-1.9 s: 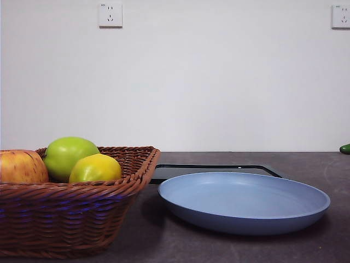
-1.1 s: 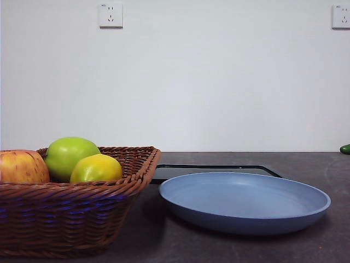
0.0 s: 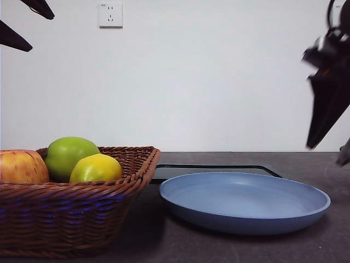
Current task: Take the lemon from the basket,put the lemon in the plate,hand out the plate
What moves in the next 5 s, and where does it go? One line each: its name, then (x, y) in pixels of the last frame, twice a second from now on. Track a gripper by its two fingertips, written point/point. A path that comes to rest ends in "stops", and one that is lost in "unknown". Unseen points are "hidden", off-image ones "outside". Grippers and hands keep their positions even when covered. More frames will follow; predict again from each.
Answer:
yellow lemon: (96, 176) (96, 176) (96, 176) (96, 176) (96, 176) (99, 166) (113, 128) (208, 71) (231, 120) (234, 136) (231, 143)
blue plate: (244, 203) (244, 203) (244, 196) (259, 159) (268, 117) (270, 120) (276, 127) (257, 139) (250, 144) (257, 155) (244, 155)
left gripper: (31, 49)/(53, 18) (25, 54)/(49, 26) (22, 57)/(49, 28) (23, 83)/(61, 51) (64, 143)/(109, 125) (78, 171)/(125, 168) (92, 129)/(136, 130) (187, 82)/(235, 66) (211, 125)/(262, 122) (220, 77)/(269, 58) (220, 15)/(260, 0)
right gripper: (310, 147)/(340, 164) (290, 189)/(326, 195) (304, 192)/(314, 191) (321, 156)/(329, 156) (332, 115)/(340, 118) (335, 117)/(343, 119) (339, 119)/(347, 121) (320, 134)/(329, 135) (316, 137)/(324, 138) (323, 147)/(331, 148) (299, 149)/(306, 149)

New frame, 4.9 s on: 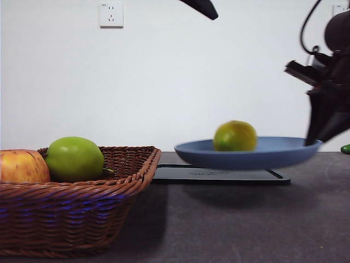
yellow lemon: (235, 139) (220, 151) (217, 156) stops
blue plate: (249, 153) (231, 162) (226, 167) stops
left gripper: (215, 18)/(260, 0) (233, 8)/(262, 0) (235, 7)/(246, 3) (187, 28)/(190, 26) (133, 38)/(136, 36) (73, 18)/(76, 16) (39, 6)/(42, 3) outside outside outside outside
right gripper: (307, 145)/(315, 146) (279, 157)/(284, 159) (269, 161)/(280, 167) (273, 111)/(280, 113) (267, 45)/(270, 46) (285, 75)/(288, 78) (297, 101)/(301, 105) (297, 100)/(301, 105) (297, 100)/(301, 105) outside outside

